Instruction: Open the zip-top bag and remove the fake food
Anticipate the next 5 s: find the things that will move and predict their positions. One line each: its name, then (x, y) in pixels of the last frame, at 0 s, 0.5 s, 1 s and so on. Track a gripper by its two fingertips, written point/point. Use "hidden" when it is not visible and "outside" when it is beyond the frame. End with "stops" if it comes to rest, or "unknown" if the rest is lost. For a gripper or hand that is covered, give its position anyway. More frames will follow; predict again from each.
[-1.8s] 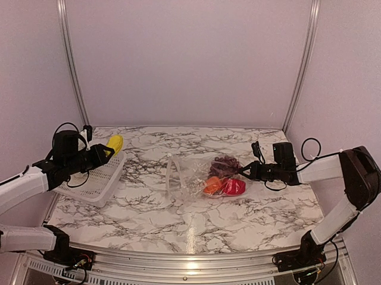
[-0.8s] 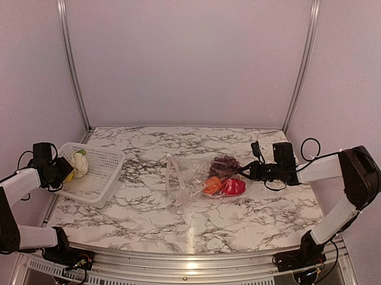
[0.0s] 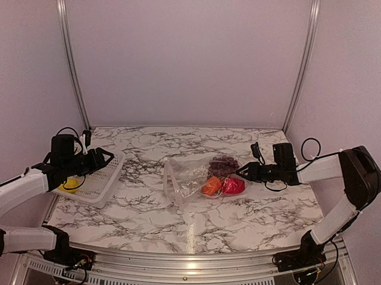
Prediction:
clear zip-top bag: (202, 179) (202, 179) (206, 179) (215, 178) (218, 178) (218, 178) (216, 178) (214, 178) (211, 179) (207, 179) (207, 179)
orange fake pepper: (212, 186) (212, 186) (212, 186) (211, 184) (211, 184) (208, 184) (195, 180) (175, 172) (140, 169) (97, 167) (95, 171)
robot's left gripper: (105, 161)/(113, 156) (150, 180)/(156, 179) (184, 182)/(188, 182) (202, 180)/(208, 179) (206, 180)/(216, 181) (206, 178)/(215, 180) (192, 179)/(198, 179) (174, 169)/(179, 169) (117, 144)/(122, 141) (89, 160)/(96, 157) (89, 168)/(96, 166)
robot's right gripper: (237, 172)/(242, 174) (239, 172)/(244, 174) (239, 178)/(242, 179) (239, 181)/(239, 181) (239, 181)/(239, 181) (239, 181)/(239, 181) stops

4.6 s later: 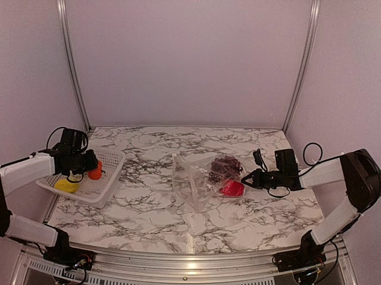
clear zip-top bag: (207, 179) (207, 179) (207, 179) (207, 179) (208, 179) (212, 179) (215, 180) (218, 180) (220, 181) (217, 182) (210, 184)
red fake pepper: (232, 188) (232, 188) (232, 188) (231, 188) (231, 189) (230, 189) (228, 189) (226, 190) (221, 190) (213, 188) (207, 192)
robot's left gripper: (89, 164)/(96, 161) (90, 169)/(97, 167) (90, 163)/(102, 159) (125, 156)/(131, 154) (174, 177)/(176, 177) (191, 183)/(194, 183) (202, 182)/(206, 182) (213, 181)/(220, 182) (213, 185)/(223, 188) (211, 188)/(223, 192) (198, 188)/(206, 189)
robot's right gripper: (242, 180)/(242, 180) (242, 180)/(242, 180) (242, 180)/(242, 180) (242, 181)/(242, 181) (241, 181)/(241, 181) (241, 182)/(246, 183) (242, 189)/(244, 189) (237, 188)/(237, 188) (233, 189)/(233, 189) (222, 188)/(222, 188) (233, 190)/(233, 190)

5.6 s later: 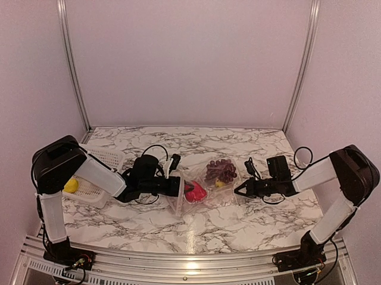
red fake pepper: (195, 191) (190, 190) (186, 192) (186, 192) (188, 192) (183, 187) (158, 173) (112, 155) (91, 173) (88, 184) (90, 190)
robot's left gripper: (187, 186)/(193, 187) (170, 175)/(171, 175) (158, 179)/(163, 179) (173, 187)/(183, 188) (178, 187)/(197, 188) (174, 189)/(190, 192) (153, 177)/(167, 176) (101, 157)/(114, 150) (80, 182)/(92, 172) (78, 182)/(94, 169) (99, 167)/(116, 159)

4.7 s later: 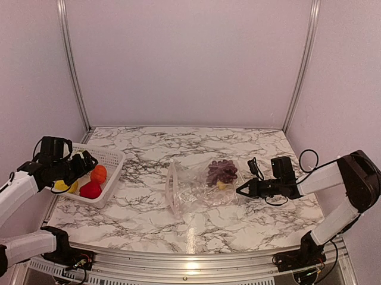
clear zip-top bag: (203, 186) (202, 185) (203, 185) (206, 185) (209, 186) (206, 188) (203, 192) stops
purple fake grape bunch: (222, 172) (223, 173) (223, 174) (224, 175) (222, 175) (216, 177) (213, 183) (213, 185) stops
yellow fake corn cob: (222, 182) (222, 183) (223, 184) (223, 185) (223, 185) (216, 186) (210, 189) (209, 191) stops
robot's left gripper: (80, 174)/(97, 162) (123, 171)/(136, 167) (162, 180)/(169, 178) (177, 179)/(182, 178) (186, 184)/(192, 182) (197, 186)/(205, 184) (200, 184)/(207, 182) (188, 195)/(193, 194) (198, 195)/(204, 195) (201, 187)/(208, 185) (206, 190)/(214, 190)
robot's right gripper: (237, 190)/(237, 190) (236, 194)/(236, 194) (236, 193)/(239, 194) (242, 170)/(248, 172) (237, 170)/(241, 172) (228, 176)/(228, 176) (224, 188)/(224, 188) (227, 188)/(227, 188) (226, 189)/(226, 189) stops

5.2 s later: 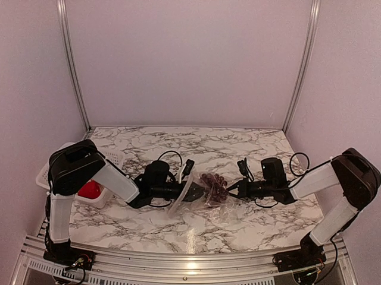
clear zip-top bag: (204, 195) (200, 192) (201, 196) (201, 199) (202, 199) (202, 199) (202, 199) (202, 199) (199, 201) (196, 204) (196, 205)
purple fake grape bunch: (214, 188) (216, 188) (216, 189) (216, 189) (216, 189) (216, 189) (215, 189) (211, 190) (206, 192) (204, 194) (203, 195)
yellow fake corn cob: (210, 193) (210, 193) (211, 194) (211, 194) (211, 194) (211, 194) (210, 194) (206, 194) (200, 195) (197, 196) hidden
robot's left gripper: (202, 193)/(207, 192) (195, 168)/(195, 168) (184, 183)/(184, 183) (175, 192)/(176, 192) (185, 195)/(186, 196) (176, 197)/(178, 197) (174, 199)/(175, 200) (197, 194)/(200, 194) (203, 186)/(208, 190) (190, 192)/(195, 199) (192, 196)/(196, 210)
robot's right gripper: (225, 192)/(225, 192) (229, 194)/(229, 194) (231, 194)/(231, 194) (231, 194)/(231, 194) (230, 194)/(230, 194) (230, 195)/(230, 195) (230, 195)/(230, 195) (224, 195)/(224, 195) (217, 198)/(217, 198) stops

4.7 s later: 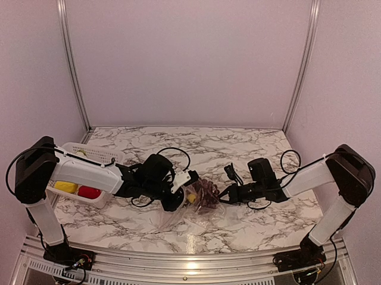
clear zip-top bag: (196, 205) (197, 205) (198, 203) (200, 199) (201, 197) (200, 195) (197, 190) stops
purple fake grape bunch: (204, 195) (203, 195) (204, 194) (197, 191) (183, 188) (168, 176) (131, 147) (86, 156) (68, 172) hidden hidden
yellow fake corn cob: (196, 197) hidden hidden hidden (207, 200) (210, 199) (211, 195) stops
robot's left gripper: (185, 195)/(190, 205) (197, 195)/(201, 211) (198, 199)/(199, 203) (192, 189)/(192, 189) (177, 183)/(177, 183) (166, 166)/(167, 166) (121, 131)/(122, 131) (74, 141)/(74, 141) (61, 158)/(72, 150) (115, 156)/(123, 156) (156, 171)/(160, 176)
robot's right gripper: (216, 199)/(216, 199) (215, 200)/(215, 200) (216, 198)/(216, 198) (222, 187)/(222, 187) (233, 186)/(233, 186) (234, 186)/(234, 186) (237, 183)/(237, 183) (237, 183)/(237, 183) (236, 185)/(236, 185) stops

